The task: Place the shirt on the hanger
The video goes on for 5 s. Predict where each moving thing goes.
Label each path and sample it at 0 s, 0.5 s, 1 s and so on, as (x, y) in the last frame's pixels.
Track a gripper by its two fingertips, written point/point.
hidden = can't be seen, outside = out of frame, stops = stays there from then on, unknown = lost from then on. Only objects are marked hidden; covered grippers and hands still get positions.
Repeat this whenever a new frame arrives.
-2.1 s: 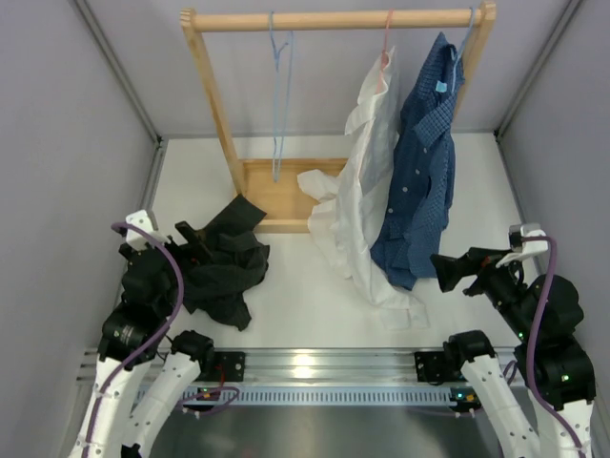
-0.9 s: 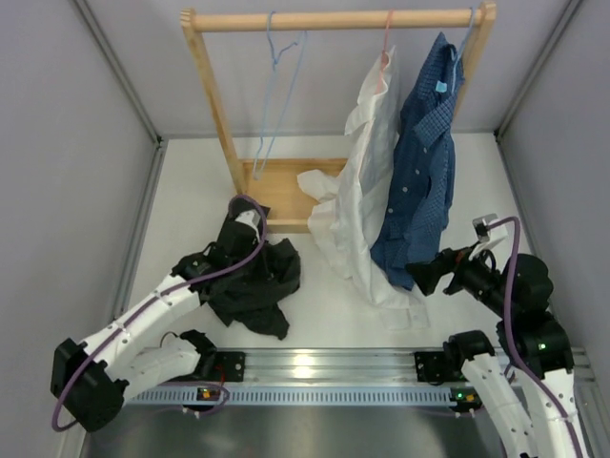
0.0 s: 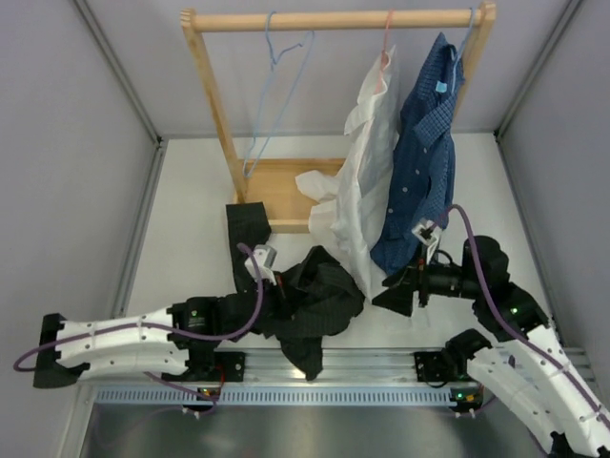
black pinstriped shirt: (295, 293) (288, 293) (282, 284) (280, 258) (288, 259) (288, 284) (288, 284) (288, 284) (287, 283) (279, 289) (267, 301)
robot's left gripper: (306, 293)/(306, 293) (294, 294)/(294, 294) (282, 285)/(282, 285) (244, 125)/(244, 125) (239, 213)/(239, 213) (269, 252)/(290, 264) (299, 276)/(302, 279) (277, 254)/(294, 274) (283, 254)/(298, 262) (269, 263)/(269, 263) (263, 305)/(263, 305)
robot's right gripper: (372, 298)/(382, 283) (311, 285)/(323, 261) (307, 283)/(307, 283) (311, 228)/(312, 227) (309, 269)/(309, 269) (303, 253)/(304, 253) (293, 246)/(294, 246) (304, 227)/(305, 227) (288, 229)/(289, 229) (310, 233)/(327, 218) (304, 271)/(311, 255)

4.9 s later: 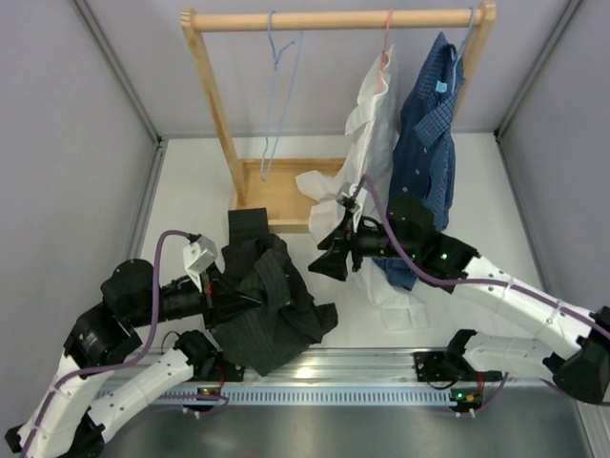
black pinstriped shirt: (267, 301) (269, 303) (266, 274) (290, 247) (291, 282) (291, 275) (291, 274) (291, 273) (291, 271) (290, 279) (290, 282)
robot's left gripper: (262, 302)/(262, 302) (264, 307)/(264, 307) (243, 233)/(243, 233) (259, 159)/(259, 159) (258, 242)/(261, 242) (239, 206)/(271, 206) (268, 241)/(286, 240) (277, 236)/(288, 234) (273, 231)/(273, 231) (250, 248)/(250, 248) (246, 254)/(246, 254)
robot's right gripper: (309, 266)/(317, 247) (291, 287)/(297, 274) (300, 227)/(301, 226) (342, 214)/(342, 213) (335, 252)/(336, 252) (335, 239)/(336, 239) (324, 233)/(325, 233) (324, 232)/(325, 232) (307, 240)/(335, 231) (270, 225)/(295, 210) (228, 142)/(268, 134)

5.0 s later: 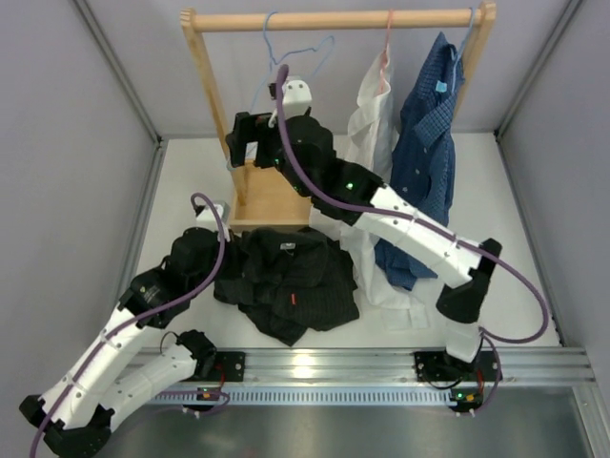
light blue wire hanger: (279, 94) (281, 95) (284, 97) (291, 96) (290, 96) (293, 96) (295, 96) (300, 92) (304, 88) (306, 111) (329, 191)
robot's left gripper: (246, 255)/(246, 255) (254, 261)/(254, 261) (256, 261)/(256, 261) (256, 262)/(256, 262) (256, 262)/(256, 262) (256, 262)/(256, 262) (256, 262)/(256, 262) (256, 262)/(256, 262) (256, 262)/(256, 262) (255, 261)/(255, 261) (264, 247)/(264, 247)
robot's right gripper: (226, 139)/(267, 131) (255, 137)/(280, 131) (291, 136)/(300, 133) (301, 131)/(306, 129) (303, 131)/(304, 130) (303, 131)/(304, 131) (304, 129)/(304, 129) (310, 128)/(310, 128) (316, 120)/(316, 120) (320, 136)/(321, 135) (360, 227)/(360, 226)

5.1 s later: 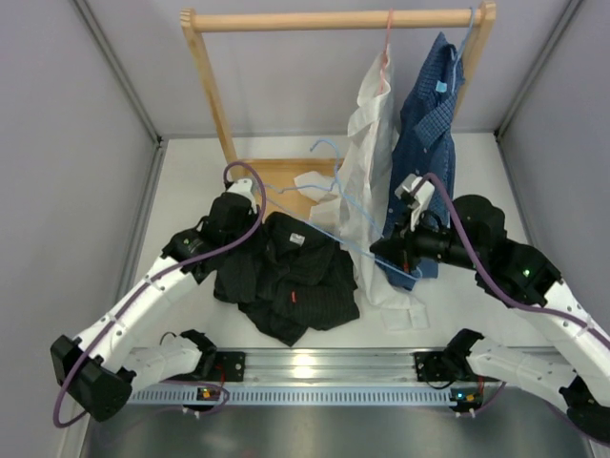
black pinstriped shirt: (287, 276) (286, 273) (279, 273) (271, 273) (264, 276) (266, 291) (268, 287) (268, 290) (270, 287) (270, 283) (268, 289)
light blue wire hanger: (337, 219) (354, 246) (333, 254) (310, 257) (292, 260) (297, 261) (297, 251) (296, 257) (288, 240) (290, 241) (277, 254)
robot's left gripper: (267, 238)/(267, 238) (271, 229)/(271, 229) (289, 240)/(289, 240) (277, 246)/(277, 246) (247, 207)/(247, 207) (260, 249)/(260, 249) (270, 220)/(270, 220) (268, 241)/(268, 241) (274, 248)/(274, 249) (253, 209)/(253, 209) (260, 242)/(260, 242)
robot's right gripper: (370, 246)/(371, 246) (390, 275)/(390, 275) (366, 289)/(366, 288) (340, 283)/(340, 283) (332, 290)/(332, 289) (338, 279)/(338, 279) (339, 272)/(339, 271) (338, 281)/(338, 280) (326, 256)/(326, 255) (324, 265)/(325, 265) (312, 278)/(312, 278)

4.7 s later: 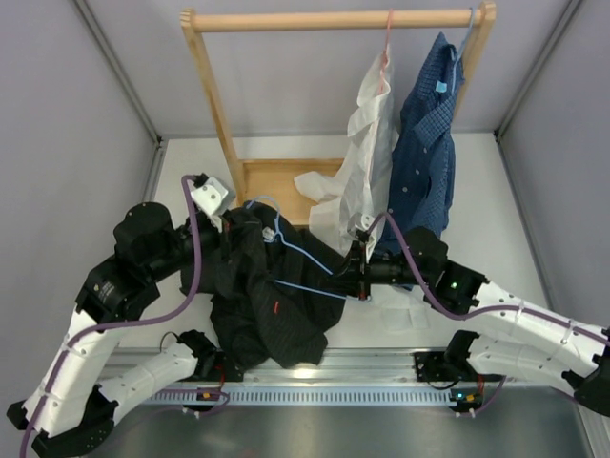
light blue wire hanger: (283, 258) (271, 250) (278, 245) (286, 241) (297, 243) (307, 252) (308, 257) (307, 262) (307, 266) (304, 267) (292, 263)
robot's left gripper: (257, 221)/(257, 221) (263, 244)/(263, 244) (279, 233)/(279, 233) (274, 212)/(291, 251) (272, 176)/(292, 216) (302, 211)/(305, 245) (312, 235)/(310, 250) (306, 236)/(304, 260) (295, 218)/(298, 254) (298, 255)/(298, 255) (279, 247)/(279, 248)
robot's right gripper: (318, 283)/(319, 283) (305, 274)/(305, 274) (305, 272)/(305, 272) (309, 266)/(309, 265) (317, 271)/(317, 270) (332, 278)/(332, 277) (331, 287)/(331, 286) (333, 287)/(333, 287) (333, 290)/(333, 289) (333, 292)/(333, 291) (338, 277)/(340, 268)

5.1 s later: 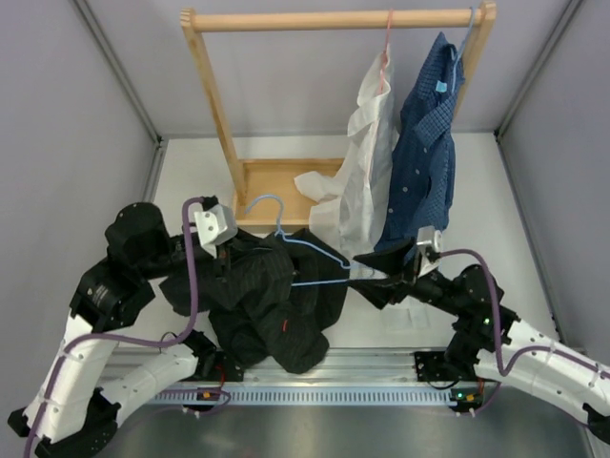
black pinstriped shirt: (261, 295) (264, 291) (262, 291) (261, 290) (259, 292) (261, 293) (268, 290) (274, 287) (279, 284) (280, 281) (274, 280)
light blue wire hanger: (285, 260) (272, 243) (271, 242) (265, 242) (260, 244) (255, 246) (260, 245) (266, 244) (269, 240) (279, 236) (272, 232)
robot's left gripper: (271, 245)/(271, 246) (255, 230)/(255, 230) (259, 231)/(260, 231) (253, 231)/(253, 232) (245, 234)/(245, 235) (228, 243)/(229, 244) (229, 244)/(229, 245) (240, 255)/(240, 256) (247, 246)/(247, 247) (261, 236)/(261, 237) (253, 225)/(254, 225)
robot's right gripper: (347, 279)/(353, 258) (327, 288)/(336, 271) (305, 275)/(313, 263) (297, 287)/(300, 281) (311, 266)/(311, 265) (328, 237)/(329, 237) (338, 218)/(339, 218) (347, 214)/(348, 214) (352, 196)/(352, 196) (350, 186)/(351, 185) (327, 246)/(328, 244)

